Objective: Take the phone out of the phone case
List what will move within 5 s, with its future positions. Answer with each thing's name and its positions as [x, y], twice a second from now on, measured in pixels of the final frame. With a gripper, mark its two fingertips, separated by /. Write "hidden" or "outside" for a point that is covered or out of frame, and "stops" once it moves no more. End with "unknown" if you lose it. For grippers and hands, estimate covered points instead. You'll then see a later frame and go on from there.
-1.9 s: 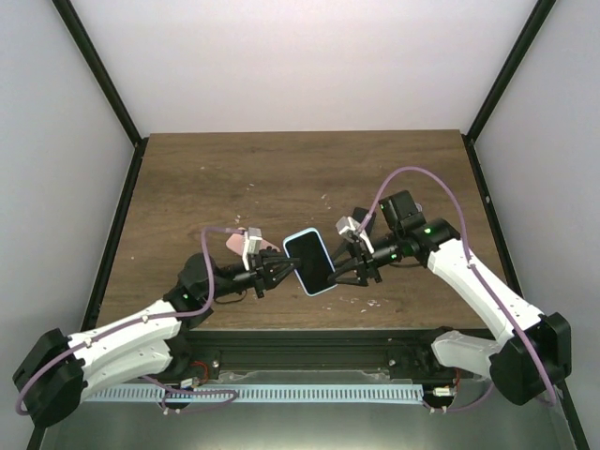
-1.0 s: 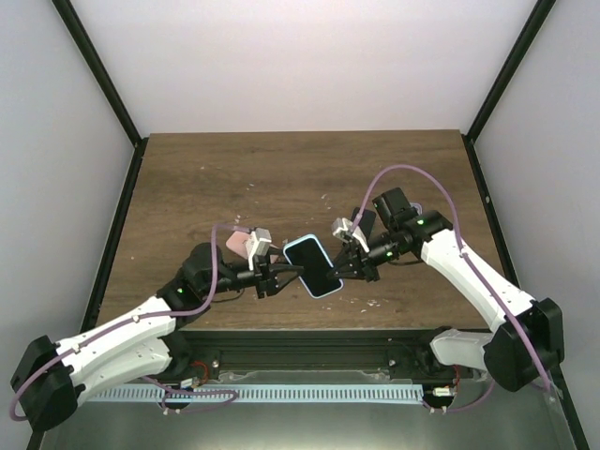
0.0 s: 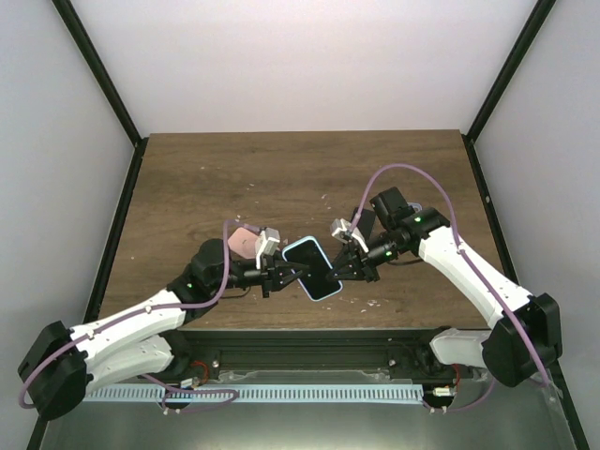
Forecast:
black phone: [312, 268] [313, 271] [308, 266] [306, 268] [303, 270] [300, 273] [298, 275] [295, 274] [294, 271] [293, 267] [291, 259]
light blue phone case: [312, 268] [313, 271] [308, 266] [306, 268] [303, 270] [300, 273] [298, 275] [295, 274] [294, 271] [293, 267] [291, 259]
robot's left gripper: [308, 265]/[309, 268] [309, 268]/[310, 270] [303, 261]/[303, 263] [300, 263]/[300, 264] [298, 265]/[297, 267] [296, 268]/[295, 270] [296, 270]/[295, 271] [294, 266]/[293, 267] [292, 263]/[292, 264] [291, 260]/[291, 260] [289, 251]/[289, 252]
robot's right gripper: [327, 278]/[327, 275] [327, 280]/[325, 271] [332, 285]/[329, 270] [335, 295]/[331, 282] [326, 302]/[323, 294] [322, 308]/[320, 302] [315, 315]/[313, 309] [308, 310]/[307, 304] [306, 302]/[305, 297] [303, 294]/[303, 290] [304, 285]/[305, 280]

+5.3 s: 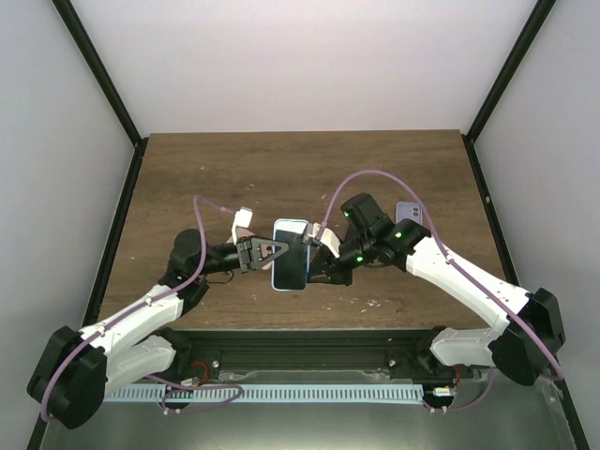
black phone: [291, 255] [292, 250] [292, 262] [289, 274] [281, 264] [281, 249] [285, 252] [290, 255] [294, 263] [293, 264] [292, 255]
light blue phone case: [291, 255] [292, 250] [292, 262] [289, 274] [281, 264] [281, 249] [285, 252] [290, 255] [294, 263] [293, 264] [292, 255]
robot's left gripper: [289, 248]/[289, 249] [298, 245]/[298, 245] [286, 236]/[286, 237] [295, 269]/[295, 270] [276, 250]/[276, 252] [279, 238]/[280, 240] [283, 240]/[283, 241] [290, 244]/[295, 253] [293, 256]/[297, 265] [296, 259]/[297, 260] [288, 244]/[288, 245]
robot's right gripper: [304, 278]/[305, 272] [302, 272]/[304, 266] [301, 258]/[303, 248] [297, 238]/[296, 225] [311, 245]/[311, 230] [303, 252]/[301, 243] [297, 248]/[297, 245] [301, 249]/[301, 247] [306, 260]/[305, 258] [307, 264]/[306, 258] [317, 279]/[314, 268]

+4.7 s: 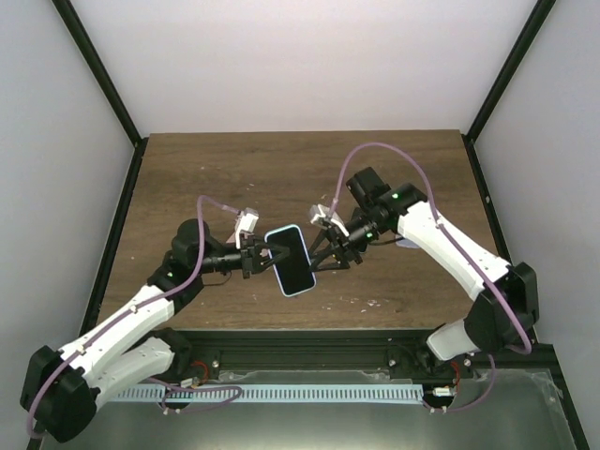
black phone: [291, 260] [293, 250] [292, 247] [294, 248] [296, 248] [298, 250] [300, 245] [304, 244] [311, 244] [317, 244] [320, 241]
light blue phone case: [291, 260] [293, 250] [292, 247] [294, 248] [296, 248] [298, 250] [300, 245] [304, 244] [312, 244] [318, 244] [321, 241]
robot's left gripper: [288, 249]/[289, 250] [289, 238]/[289, 239] [289, 235]/[289, 236] [289, 238]/[288, 239] [295, 241]/[294, 242] [297, 242]/[297, 243] [299, 238]/[299, 240] [302, 233]/[302, 235] [291, 223]/[304, 224] [287, 235]/[301, 239] [316, 255]/[336, 266]
robot's right gripper: [311, 270]/[308, 258] [318, 281]/[316, 272] [318, 281]/[316, 274] [315, 284]/[314, 279] [314, 280]/[312, 276] [310, 270]/[308, 262] [308, 260]/[306, 252] [309, 258]/[309, 257] [320, 263]/[320, 262] [323, 257]/[324, 257] [326, 255]/[327, 255]

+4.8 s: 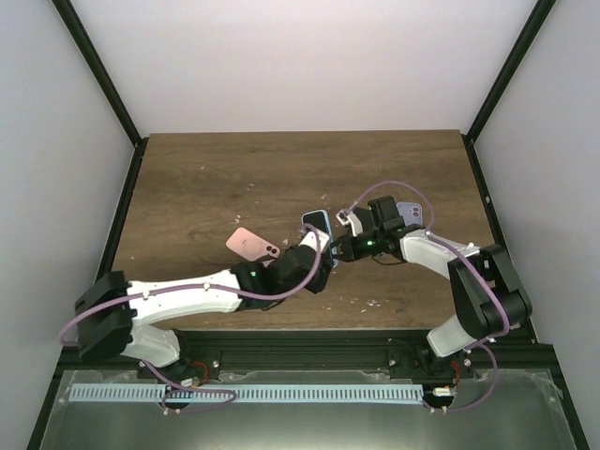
black phone: [320, 240] [322, 242] [324, 243] [324, 242] [320, 241] [319, 238] [312, 233] [306, 228] [308, 222] [315, 218] [318, 218]
light blue phone case: [321, 240] [323, 242] [325, 243] [325, 242] [322, 241] [322, 239] [323, 236] [331, 231] [361, 210] [393, 188] [396, 187]
robot's left gripper: [313, 252]/[332, 263] [313, 254]/[334, 267] [317, 255]/[335, 267] [315, 254]/[333, 266] [316, 249]/[328, 259] [321, 248]/[324, 250] [316, 245]/[318, 246] [308, 230]/[309, 231] [298, 224]/[299, 225] [317, 221]/[318, 222] [319, 222]/[322, 228]
robot's right gripper: [325, 253]/[326, 252] [329, 257]/[330, 257] [329, 258]/[330, 258] [329, 256]/[330, 257] [324, 254]/[325, 254] [322, 249]/[323, 250] [320, 248]/[321, 248] [329, 250]/[330, 251] [380, 205]/[382, 206] [393, 201]/[395, 201] [397, 200]/[398, 200]

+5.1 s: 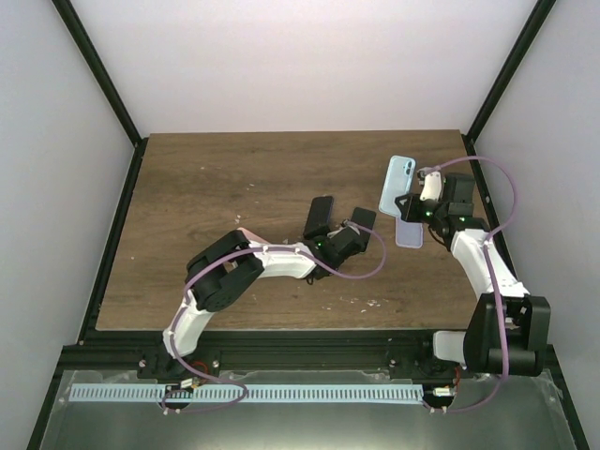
light blue phone case: [397, 187] [407, 179] [437, 204] [444, 218] [443, 223] [441, 225] stops
robot's left gripper: [317, 223]/[323, 233] [304, 227]/[320, 241] [284, 245]/[310, 259] [277, 258]/[305, 270] [263, 264]/[293, 269] [252, 266]/[283, 267] [213, 243]/[249, 239] [192, 239]/[226, 230] [164, 240]/[201, 229] stops
robot's right gripper: [397, 200]/[399, 200] [410, 194]/[412, 194] [443, 216]/[445, 215] [450, 236]/[452, 236] [447, 234]/[449, 234] [446, 232]/[462, 236] [408, 215]/[425, 209] [308, 236]/[320, 219] [261, 261]/[276, 236] [258, 264]/[274, 239] [256, 273]/[271, 246]

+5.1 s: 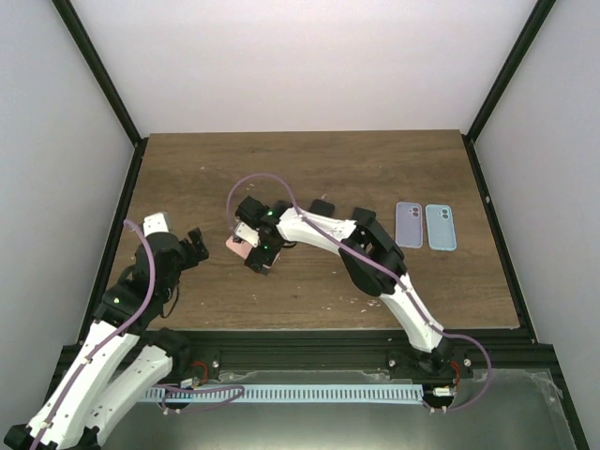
phone with pink case: [252, 250] [263, 265] [297, 293] [321, 302] [320, 308] [318, 308] [316, 306] [278, 252] [272, 244] [276, 242] [277, 244]
robot's left gripper: [162, 242]/[198, 230] [165, 241]/[200, 231] [236, 247]/[259, 258] [301, 304]/[306, 330] [319, 308]/[318, 329] [329, 309]/[329, 315] [328, 302]/[328, 306] [273, 243]/[276, 245] [270, 237]/[272, 238] [273, 231]/[274, 232] [273, 239]/[274, 241]
robot's right gripper: [257, 273]/[271, 246] [267, 282]/[277, 258] [318, 308]/[323, 288] [337, 318]/[340, 299] [337, 320]/[339, 303] [337, 322]/[339, 305] [332, 306]/[334, 283] [326, 244]/[334, 213] [311, 248]/[310, 233] [291, 259]/[290, 255] [296, 267]/[295, 265]

